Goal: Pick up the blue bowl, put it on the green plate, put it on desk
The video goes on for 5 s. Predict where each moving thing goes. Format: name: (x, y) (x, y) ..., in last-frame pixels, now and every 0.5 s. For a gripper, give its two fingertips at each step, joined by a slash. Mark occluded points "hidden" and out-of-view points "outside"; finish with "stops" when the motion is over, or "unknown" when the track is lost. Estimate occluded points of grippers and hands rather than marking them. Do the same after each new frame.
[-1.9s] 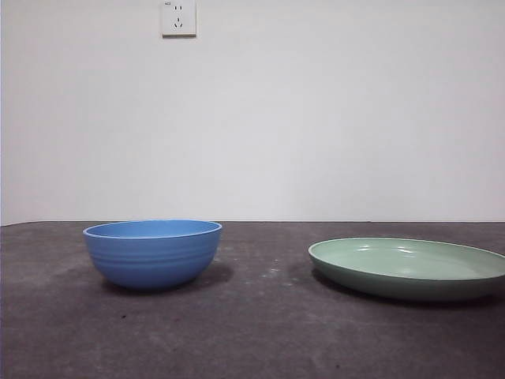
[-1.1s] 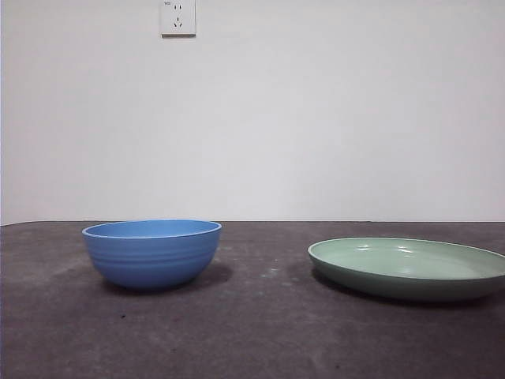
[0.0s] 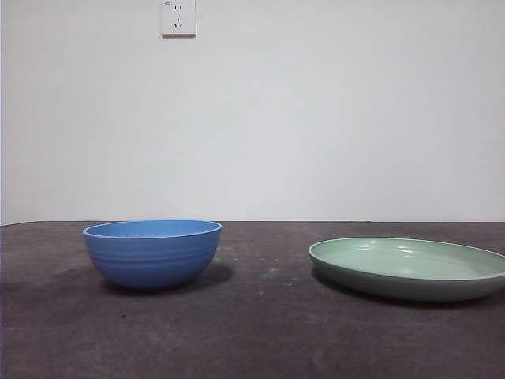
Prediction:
blue bowl: (152, 254) (152, 254) (152, 254) (152, 254) (152, 254) (152, 254) (152, 254) (152, 254) (151, 254) (177, 215) (226, 155)
left gripper: outside (9, 45)/(16, 37) (4, 61)/(28, 16) (0, 78)/(41, 10) (29, 103)/(84, 58) (62, 162)/(119, 142) (70, 235)/(127, 225) (82, 248)/(122, 241) (92, 242)/(104, 240) (119, 202)/(130, 201) (169, 147)/(178, 144)

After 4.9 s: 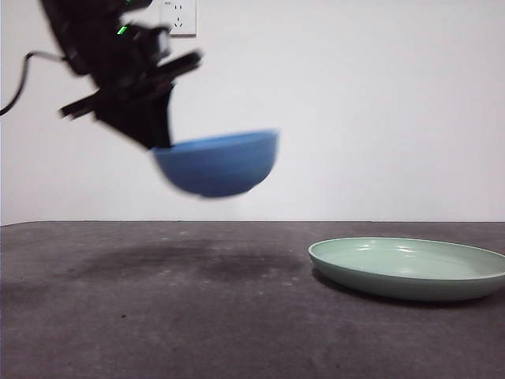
blue bowl: (215, 163) (302, 100) (363, 177) (392, 232) (398, 240) (402, 247) stops
left gripper: (159, 153)/(168, 151) (240, 106)/(250, 99) (299, 176)/(309, 172) (329, 226)/(338, 223) (334, 233)/(343, 231) (321, 228)/(363, 221) (277, 123)/(316, 105) (184, 80)/(224, 48) (132, 41)/(162, 10) (124, 26)/(146, 0) (123, 27)/(145, 0)

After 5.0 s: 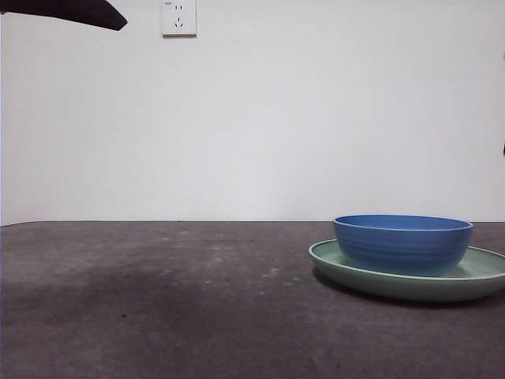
blue bowl: (402, 247) (402, 247) (402, 247) (389, 220) (345, 169) (255, 193) (238, 240) (234, 247) stops
green plate: (410, 269) (410, 269) (410, 270) (399, 243) (352, 192) (261, 217) (244, 263) (241, 270) stops
left gripper: (123, 27)/(145, 0) (120, 30)/(143, 0) (119, 31)/(142, 0) (119, 31)/(142, 0) (119, 31)/(142, 0) (119, 31)/(142, 0) (116, 33)/(139, 0) (116, 33)/(139, 0) (116, 33)/(139, 0) (109, 39)/(133, 0) (107, 41)/(131, 0)
right gripper: outside (484, 261)/(503, 280) (487, 263)/(500, 275) (474, 232)/(482, 238) (428, 184)/(434, 189) (343, 204)/(349, 209) (327, 252)/(334, 256) (321, 231)/(347, 248) (385, 104)/(413, 126) (452, 24)/(474, 60) (474, 4)/(492, 48)

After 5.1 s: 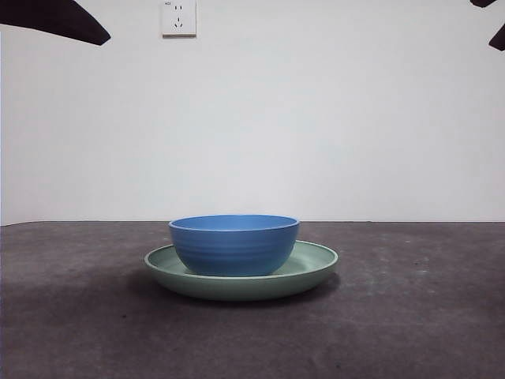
left gripper: (107, 41)/(131, 0) (109, 14)/(116, 2) (110, 12)/(116, 2) (99, 0)/(105, 0) outside outside outside outside outside outside outside
right gripper: (474, 4)/(492, 47) (479, 20)/(486, 30) (480, 21)/(485, 29) stops

